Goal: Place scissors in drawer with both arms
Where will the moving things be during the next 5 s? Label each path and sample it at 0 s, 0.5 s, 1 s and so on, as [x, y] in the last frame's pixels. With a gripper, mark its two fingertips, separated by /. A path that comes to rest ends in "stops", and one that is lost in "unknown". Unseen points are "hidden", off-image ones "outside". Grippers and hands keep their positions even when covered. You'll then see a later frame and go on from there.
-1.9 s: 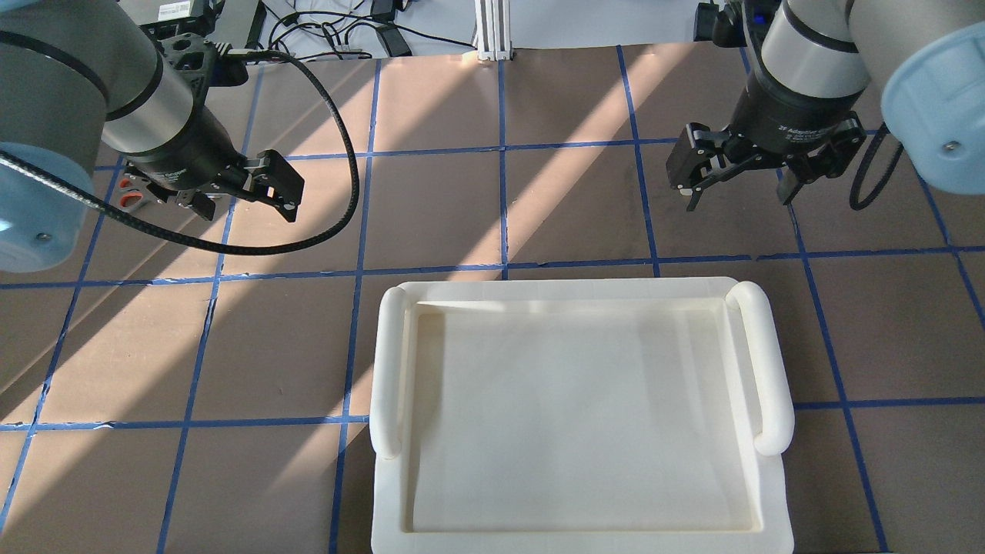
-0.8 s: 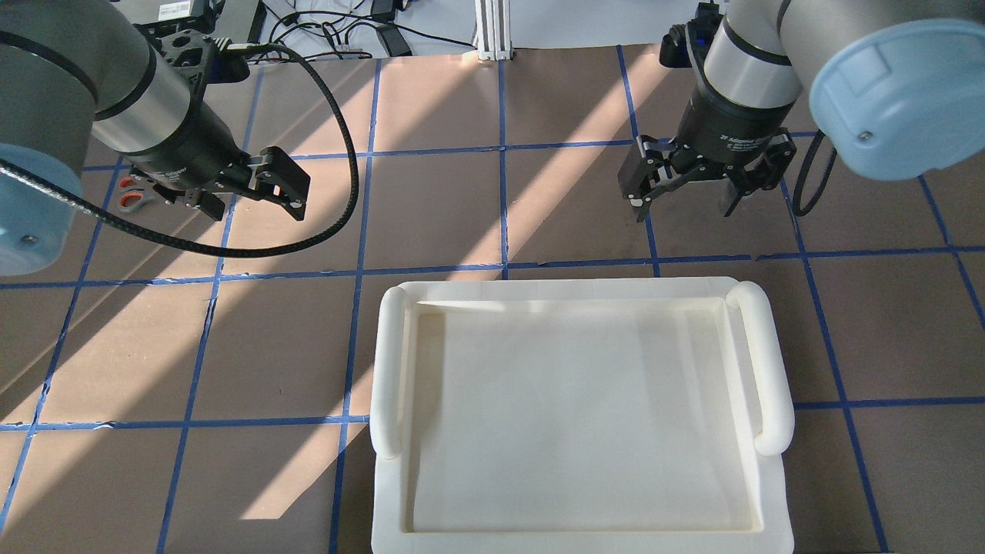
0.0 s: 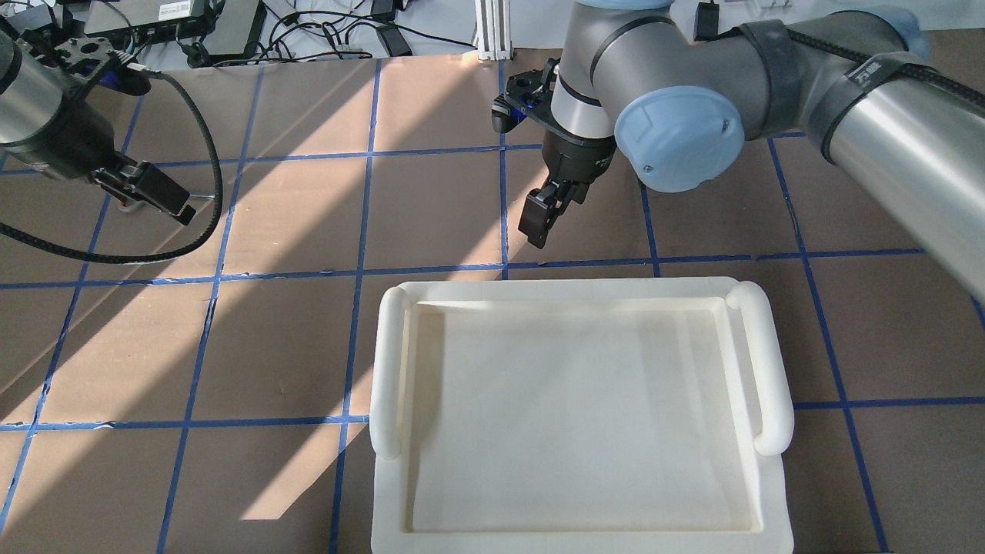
wooden drawer with white handle: hidden hidden hidden hidden hidden hidden [551, 349] [552, 327] [548, 303] [545, 285] [546, 271]
cabinet with white tray top: [580, 417] [580, 417] [580, 417] [580, 417] [580, 417] [580, 417] [580, 417] [579, 407] [576, 398] [571, 383] [571, 383]
robot's left gripper: [133, 196]/[191, 218] [117, 187]/[153, 226] [108, 184]/[127, 231] [111, 177]/[117, 226] [117, 177]/[115, 223] [132, 175]/[128, 219] [145, 173]/[141, 216] [154, 179]/[148, 220] [161, 181]/[154, 222] stops
robot's right gripper: [537, 242]/[575, 202] [539, 244]/[554, 203] [544, 273]/[548, 234] [540, 307]/[537, 269] [549, 307]/[541, 271] [544, 307]/[539, 277] [543, 293]/[541, 268] [548, 264]/[547, 239] [543, 239]/[542, 216] [539, 224]/[537, 200] [543, 209]/[541, 185]

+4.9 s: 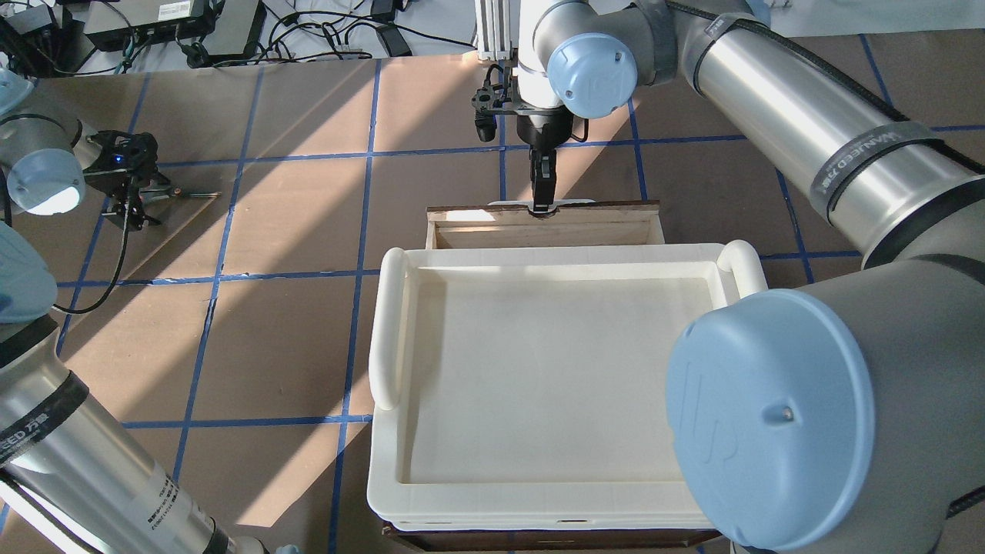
orange-handled scissors: [162, 192] [163, 192] [159, 194] [161, 187] [175, 175] [215, 159] [261, 142] [321, 130] [402, 146] [468, 184] [501, 218]
cabinet with white tray top: [571, 385] [570, 379] [573, 392] [580, 415] stops
robot's left gripper: [166, 184]/[158, 223] [167, 186]/[160, 222] [169, 196]/[166, 210] [173, 194]/[172, 198] [185, 180]/[184, 184] [217, 164]/[216, 168] [264, 147]/[263, 151] [333, 138]/[331, 142] [412, 152]/[411, 156] [474, 191]/[473, 196] [499, 224]/[498, 229]
robot's right gripper: [541, 212]/[540, 188] [542, 206]/[541, 182] [540, 200]/[538, 177] [539, 200]/[538, 162] [537, 175]/[541, 131] [559, 194]/[575, 141] [583, 242]/[625, 187] [621, 229]/[697, 196] [654, 220]/[744, 206] [656, 208]/[749, 201] [654, 194]/[747, 187]

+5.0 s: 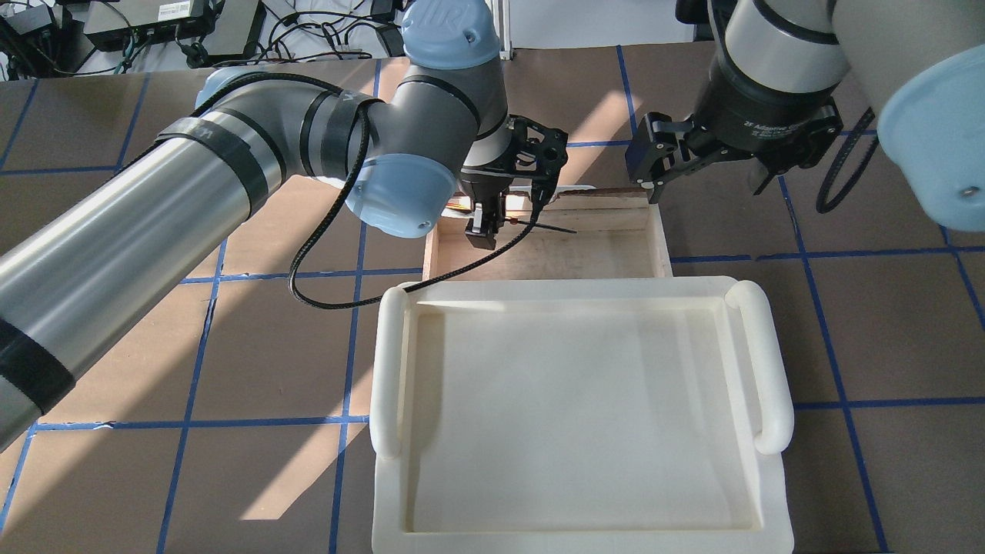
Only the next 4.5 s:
orange-handled scissors: [502, 218] [504, 238] stops
robot's left gripper: [499, 225]/[498, 230] [501, 245]/[500, 250] [506, 241]/[502, 254] [502, 211]/[499, 261] [477, 190]/[498, 240] [390, 159]/[449, 191] [300, 159]/[372, 165] [245, 178]/[321, 176] [226, 180]/[305, 176] [224, 180]/[303, 176]

